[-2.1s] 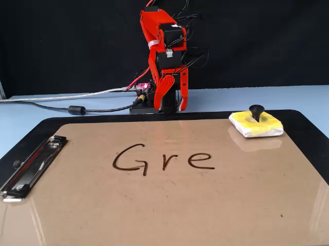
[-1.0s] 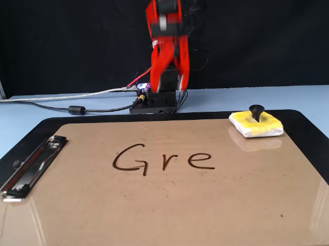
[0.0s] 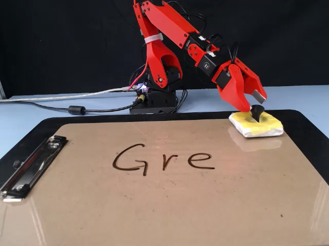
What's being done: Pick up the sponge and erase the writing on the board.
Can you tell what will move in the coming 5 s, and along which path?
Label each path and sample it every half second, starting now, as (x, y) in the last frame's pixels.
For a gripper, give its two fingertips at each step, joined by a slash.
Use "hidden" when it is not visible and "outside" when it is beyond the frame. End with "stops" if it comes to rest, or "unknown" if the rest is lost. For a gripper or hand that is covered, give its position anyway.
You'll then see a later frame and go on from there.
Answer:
yellow and white sponge with black knob: (256, 124) (255, 123) (255, 123) (230, 123) (168, 123) (124, 132) (105, 153) (132, 133) (127, 147) (141, 131) (138, 135)
red robot gripper: (248, 111)/(264, 101) (251, 115)/(264, 106) (254, 120)/(264, 111) (229, 122)/(239, 116) (162, 122)/(175, 121) (114, 130)/(129, 133) (94, 149)/(111, 154) (122, 130)/(136, 133) (115, 143)/(131, 145) (131, 128)/(145, 130) (126, 130)/(141, 132)

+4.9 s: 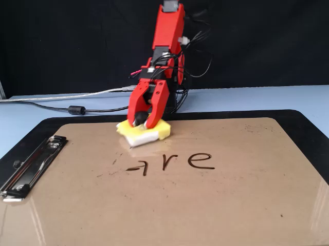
yellow and white sponge with black knob: (143, 130) (114, 154) (121, 145) (140, 144) (153, 147) (164, 152) (168, 142) (173, 159) (173, 142) (170, 137) (177, 141)
red robot gripper: (133, 126)/(147, 128) (102, 148)/(117, 151) (110, 140)/(124, 143) (129, 139)/(145, 141) (143, 143)/(159, 145) (154, 148)/(172, 148) (158, 139)/(175, 139) (162, 158)/(181, 157) (164, 140)/(181, 139) (161, 136)/(177, 136) (168, 140)/(184, 139)

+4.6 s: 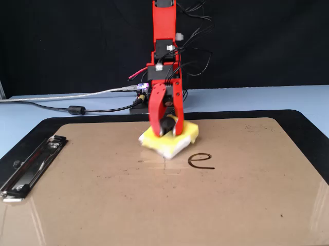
yellow and white sponge with black knob: (169, 136) (179, 142) (188, 148) (194, 149) (191, 136) (197, 138) (186, 136) (184, 146) (221, 136) (267, 116) (260, 122)
red robot gripper: (160, 136)/(176, 135) (170, 141)/(187, 139) (180, 145)/(197, 143) (187, 146)/(205, 144) (185, 135)/(200, 133) (191, 137)/(208, 134) (178, 135)/(195, 133) (175, 144)/(193, 142) (218, 134)/(232, 130) (271, 114)/(279, 105) (247, 105)/(261, 96)

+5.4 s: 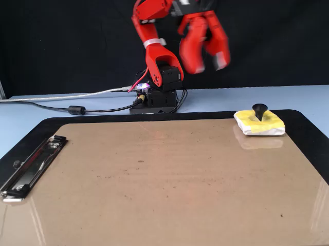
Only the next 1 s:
red robot gripper: (198, 72)/(221, 68) (177, 87)/(199, 85) (155, 102)/(177, 101)

